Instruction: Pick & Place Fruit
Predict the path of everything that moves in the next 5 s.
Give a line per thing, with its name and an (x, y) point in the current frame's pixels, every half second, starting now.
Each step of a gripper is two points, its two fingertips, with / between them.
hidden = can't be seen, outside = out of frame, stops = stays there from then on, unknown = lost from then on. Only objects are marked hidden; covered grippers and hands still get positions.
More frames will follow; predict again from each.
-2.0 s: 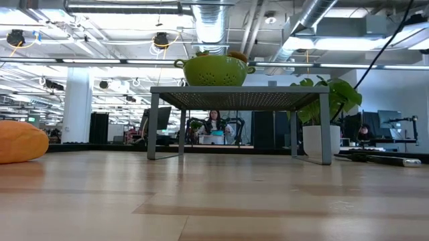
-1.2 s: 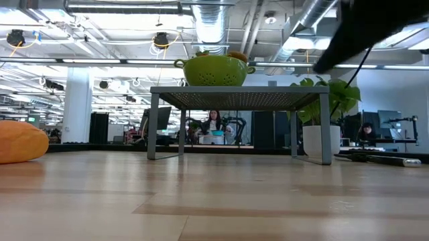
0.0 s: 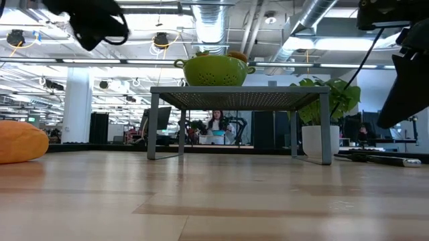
orange plush fruit: (13, 141) (13, 141) (13, 141) (13, 141) (13, 141) (13, 141) (13, 141) (13, 141) (11, 142) (24, 137) (85, 89)
robot's left gripper: (132, 33)/(127, 15) (84, 48)/(52, 38) (61, 73)/(2, 69) (37, 93)/outside (40, 95)/outside (40, 123)/outside (42, 138)/outside (31, 162)/outside (20, 164)/outside (34, 159)/outside (111, 106)/(65, 118)
robot's right gripper: (380, 128)/(381, 124) (380, 129)/(381, 124) (369, 129)/(371, 124) (368, 129)/(370, 124) (368, 129)/(370, 124) (368, 129)/(369, 124) (364, 127)/(366, 122) stops

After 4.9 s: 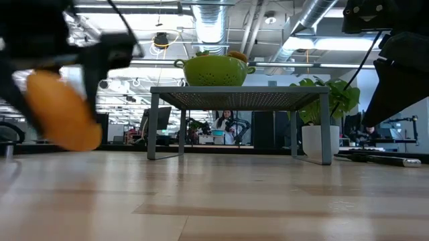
orange plush fruit: (64, 111) (170, 0) (198, 0) (203, 13) (207, 26) (208, 30) (210, 30) (211, 35) (210, 39) (210, 42) (209, 45)
robot's left gripper: (90, 127)/(43, 140) outside outside (223, 2)/(229, 8) (222, 17)/(227, 27) (221, 21)/(221, 37) (224, 20)/(227, 33) (226, 23)/(229, 34) (224, 30)/(229, 44) (226, 22)/(231, 36) (222, 7)/(230, 19)
robot's right gripper: (364, 127)/(366, 122) (364, 127)/(366, 122) (357, 127)/(359, 122) (355, 127)/(356, 122) (353, 126)/(355, 121) stops

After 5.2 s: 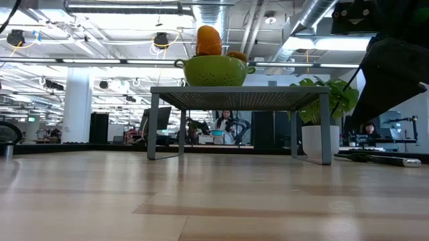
robot's right gripper: (352, 126)/(354, 121) (396, 109)/(396, 105) outside outside (391, 122)/(396, 123) (373, 125)/(391, 128) (367, 132)/(387, 133) (385, 155)/(409, 152) (393, 167)/(417, 166) (388, 168)/(406, 167) (395, 169)/(404, 168)

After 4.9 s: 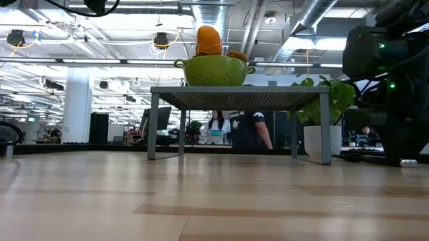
black and silver tongs: (377, 159) (377, 159) (385, 133) (381, 100) (332, 59) (294, 59) (290, 72) (286, 84) stops
robot's right gripper: (394, 169)/(403, 168) (395, 167)/(403, 166) (403, 142)/(412, 141) (407, 107)/(416, 105) (342, 59)/(349, 61) (305, 60)/(311, 63) (292, 78)/(298, 80) (292, 88)/(299, 90) (284, 71)/(300, 76) (294, 32)/(299, 34) (305, 61)/(305, 61)

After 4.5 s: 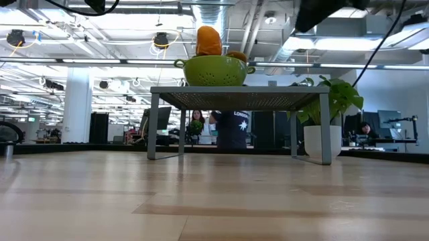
robot's left gripper: outside outside outside outside outside (107, 34)/(94, 18) (102, 51)/(82, 34) (102, 62)/(82, 46) (103, 70)/(82, 57) stops
robot's right gripper: (294, 32)/(299, 34) (305, 61)/(305, 61) (300, 40)/(300, 40) (310, 47)/(310, 47) (317, 69)/(317, 69) (325, 69)/(325, 69) (322, 73)/(322, 73) stops

